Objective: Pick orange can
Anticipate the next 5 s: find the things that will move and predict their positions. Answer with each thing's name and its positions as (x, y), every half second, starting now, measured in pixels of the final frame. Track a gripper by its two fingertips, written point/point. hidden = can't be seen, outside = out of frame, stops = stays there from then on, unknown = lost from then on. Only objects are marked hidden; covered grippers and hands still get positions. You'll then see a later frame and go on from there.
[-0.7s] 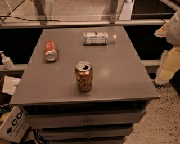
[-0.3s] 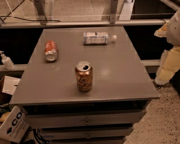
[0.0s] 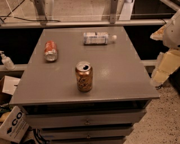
orange La Croix can: (84, 76) (84, 76) (84, 76) (84, 76) (84, 76) (84, 76) (84, 76) (83, 77) (81, 78) (80, 78) (81, 72)
robot gripper: (153, 84)/(151, 37) (137, 86)/(139, 44) (124, 87)/(128, 47) (114, 88)/(119, 50) (105, 92)/(112, 55) (96, 95)/(105, 60) (86, 96)/(95, 63) (76, 95)/(84, 65) (71, 92)/(78, 68) (67, 90)/(73, 72) (68, 82)/(73, 69)

